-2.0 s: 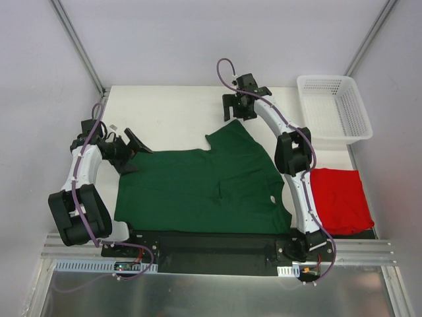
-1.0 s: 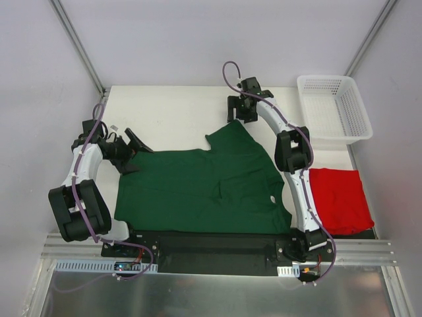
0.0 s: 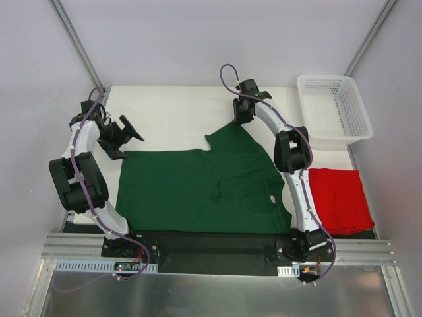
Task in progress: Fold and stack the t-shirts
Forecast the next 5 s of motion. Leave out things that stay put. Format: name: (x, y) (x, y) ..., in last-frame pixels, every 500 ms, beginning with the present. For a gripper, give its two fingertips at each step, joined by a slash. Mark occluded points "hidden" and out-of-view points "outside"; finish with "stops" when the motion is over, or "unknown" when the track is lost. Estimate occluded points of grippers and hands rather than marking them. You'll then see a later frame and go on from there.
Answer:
green t-shirt: (207, 187) (207, 187) (207, 187) (207, 187) (207, 187) (207, 187) (207, 187) (207, 185) (208, 181) (209, 176) (210, 164)
robot's left gripper: (128, 155)/(143, 139) (108, 160)/(129, 150) (112, 160)/(132, 151) (120, 156)/(138, 149) (116, 157)/(134, 151) (120, 156)/(129, 153) (126, 154)/(126, 154) (128, 151)/(129, 150) (130, 142)/(130, 142) (129, 139)/(130, 139) (128, 131)/(128, 131)
robot's right gripper: (235, 124)/(239, 124) (235, 124)/(239, 124) (236, 124)/(239, 124) (236, 124)/(240, 124) (237, 124)/(240, 124) (237, 124)/(240, 124) (238, 124)/(240, 124) (240, 124)/(240, 124) (246, 121)/(246, 121) (249, 107)/(249, 107) (253, 96)/(253, 96)

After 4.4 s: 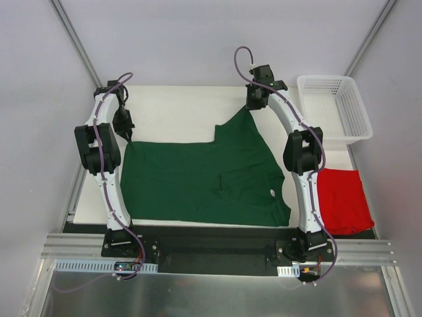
green t-shirt: (209, 177) (210, 166) (210, 157) (209, 153) (208, 154) (208, 156) (206, 162) (206, 169) (208, 171) stops
robot's left gripper: (129, 140)/(130, 140) (128, 131)/(128, 131) (127, 129)/(128, 129) (122, 119)/(123, 119) (124, 122)/(125, 121) (125, 126)/(126, 126) (128, 135)/(128, 134) (127, 145)/(127, 145) (114, 149)/(136, 144) stops
robot's right gripper: (249, 109)/(249, 109) (253, 98)/(253, 98) (257, 87)/(257, 87) (259, 90)/(259, 90) (261, 94)/(261, 94) (261, 105)/(261, 105) (262, 118)/(262, 118) (260, 133)/(260, 133) (260, 140)/(260, 139) (259, 144)/(259, 144) (253, 156)/(270, 153)

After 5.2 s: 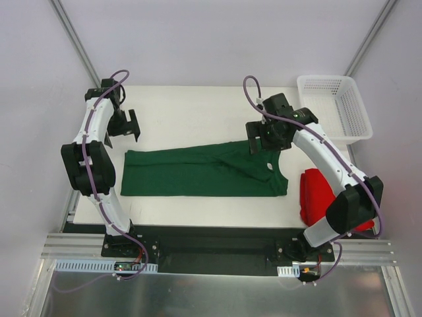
robot's left gripper: (112, 146)/(136, 141) (119, 153)/(142, 147) (119, 153)/(142, 146) (120, 154)/(143, 148) (121, 155)/(144, 149) (122, 155)/(145, 148) (123, 155)/(146, 149) (124, 155)/(147, 149) stops
robot's right gripper: (251, 153)/(273, 150) (237, 149)/(254, 146) (231, 151)/(247, 149) (227, 158)/(240, 156) (231, 161)/(231, 161) (231, 173)/(231, 173) (224, 188)/(239, 183) (245, 170)/(262, 167) (252, 177)/(264, 176) (256, 180)/(261, 180) (258, 182)/(259, 182)

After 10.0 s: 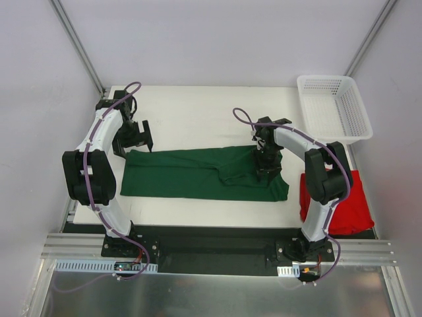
robot's right gripper: (259, 181)/(269, 180) (262, 181)/(266, 181) (263, 180)/(270, 180) (263, 180)/(267, 180) (264, 182)/(264, 182) (259, 188)/(259, 188) (256, 186)/(261, 185) (246, 170)/(252, 169) (213, 158)/(231, 153) (223, 177)/(242, 171) (228, 180)/(247, 174)

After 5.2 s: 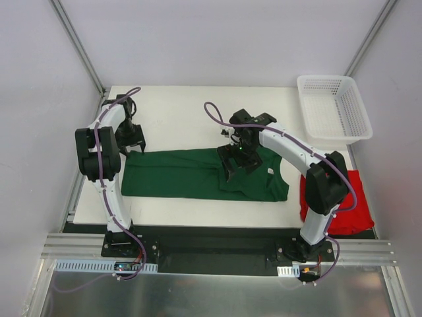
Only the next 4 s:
robot's left gripper: (129, 157)/(142, 154) (129, 165)/(141, 162) (132, 168)/(135, 167) (132, 166)/(133, 165) (132, 171)/(133, 171) (123, 183)/(145, 176) (120, 175)/(143, 168) (128, 172)/(137, 168) (130, 175)/(132, 174)
robot's right gripper: (227, 180)/(246, 174) (227, 181)/(246, 175) (227, 181)/(246, 176) (226, 182)/(245, 176) (226, 183)/(245, 177) (226, 183)/(245, 178) (226, 184)/(244, 178) (229, 189)/(247, 183) (229, 189)/(247, 183)

